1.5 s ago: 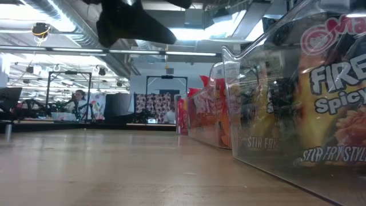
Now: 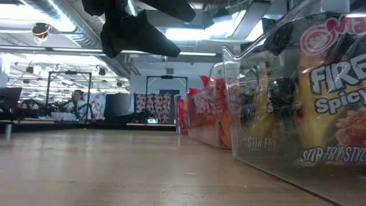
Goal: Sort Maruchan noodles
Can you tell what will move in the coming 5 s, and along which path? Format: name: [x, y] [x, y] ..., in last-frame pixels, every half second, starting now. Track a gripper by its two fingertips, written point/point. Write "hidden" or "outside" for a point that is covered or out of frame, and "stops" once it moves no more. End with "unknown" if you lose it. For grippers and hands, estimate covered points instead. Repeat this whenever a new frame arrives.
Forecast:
clear plastic bin: [306, 100] [305, 100] [304, 100] [303, 100] [298, 98] stops
black Maruchan fire noodle packet: [326, 90] [325, 90] [324, 90] [324, 90] [319, 90] [316, 89] [313, 92] [312, 94] [312, 94] [313, 95] [316, 95]
black Maruchan fire noodle packet: hidden hidden hidden hidden hidden [360, 84] [352, 72] [347, 64] [348, 68] [348, 64] [346, 57]
black Maruchan fire noodle packet: [280, 103] [279, 103] [278, 103] [277, 103] [267, 103] [260, 103] [260, 103] [260, 103] [260, 103] [263, 103] [266, 103]
robot's left gripper: [180, 52]/[193, 18] [180, 52]/[193, 19] [180, 53]/[193, 20] [180, 53]/[193, 20] [180, 53]/[192, 20] [179, 52]/[191, 19] [164, 15]/outside outside outside outside outside

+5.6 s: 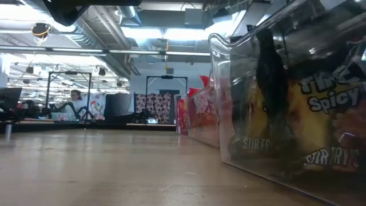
clear plastic bin: [297, 100] [297, 100] [297, 100] [297, 100] [297, 100] [295, 99] [292, 98] [288, 98] [283, 98] stops
black Maruchan fire noodle packet: [325, 100] [319, 96] [319, 96] [319, 96] [320, 96] [317, 95] [313, 95] [307, 94] [301, 93] stops
black Maruchan fire noodle packet: [273, 101] [273, 101] [273, 101] [273, 101] [273, 101] [267, 101] [260, 102] [252, 102] [243, 103] [239, 103] [239, 103]

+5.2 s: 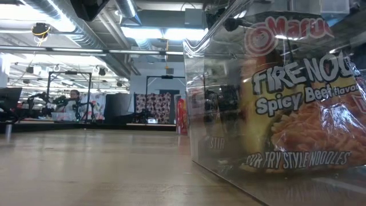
robot's left gripper: outside outside [191, 20]/outside [205, 24]/[227, 5] [216, 25]/[238, 5] [218, 14]/outside [220, 14]/outside [226, 0]/outside outside outside outside

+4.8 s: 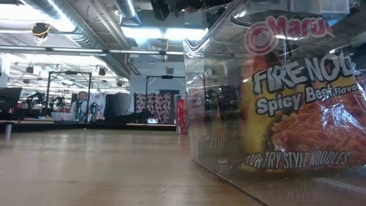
clear plastic bin: [281, 98] [281, 98] [281, 98] [281, 98] [281, 98] [281, 98] [281, 98] [281, 98] [281, 98] [287, 99] [293, 100]
black Maruchan fire noodle packet: [239, 103] [239, 103] [239, 103] [239, 103] [239, 103] [239, 103] [239, 103] [239, 103] [239, 103] [246, 103] [254, 104]
robot's left gripper: outside outside outside outside outside outside outside outside outside outside [199, 88]/[217, 64]

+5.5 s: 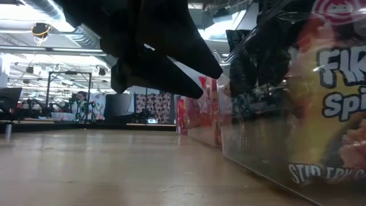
robot's left gripper: [203, 94]/[220, 76] [203, 95]/[221, 75] [203, 96]/[220, 75] [202, 96]/[219, 75] [191, 63]/[199, 33] [180, 91]/[187, 83] [186, 93]/[192, 88] [189, 94]/[195, 89] [183, 91]/[189, 84] [178, 89]/[183, 81] [182, 94]/[186, 86]
robot's right gripper: outside/[353, 101] outside/[365, 62] outside/[343, 55] outside outside/[309, 6] [283, 75]/[291, 75] [268, 105]/[278, 106] [274, 126]/[283, 126] [306, 126]/[312, 126] [305, 115]/[308, 113] [297, 127]/[297, 130]

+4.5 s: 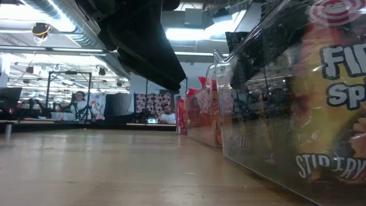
robot's left gripper: [178, 89]/[183, 81] [182, 94]/[186, 86] [182, 94]/[184, 86] [183, 94]/[186, 86] [183, 94]/[186, 86] [173, 62]/[177, 50] [205, 28]/[216, 8] [252, 7]/outside [283, 17]/outside [277, 26]/[301, 3] [286, 26]/[300, 12]
robot's right gripper: [305, 115]/[308, 113] [297, 127]/[297, 130] [316, 133]/[316, 140] [323, 136]/[322, 141] [326, 129]/[326, 130] [320, 87]/[320, 87] [317, 50]/[317, 50] [304, 21]/[304, 21] [296, 17]/[296, 17] [288, 9]/[288, 9] outside

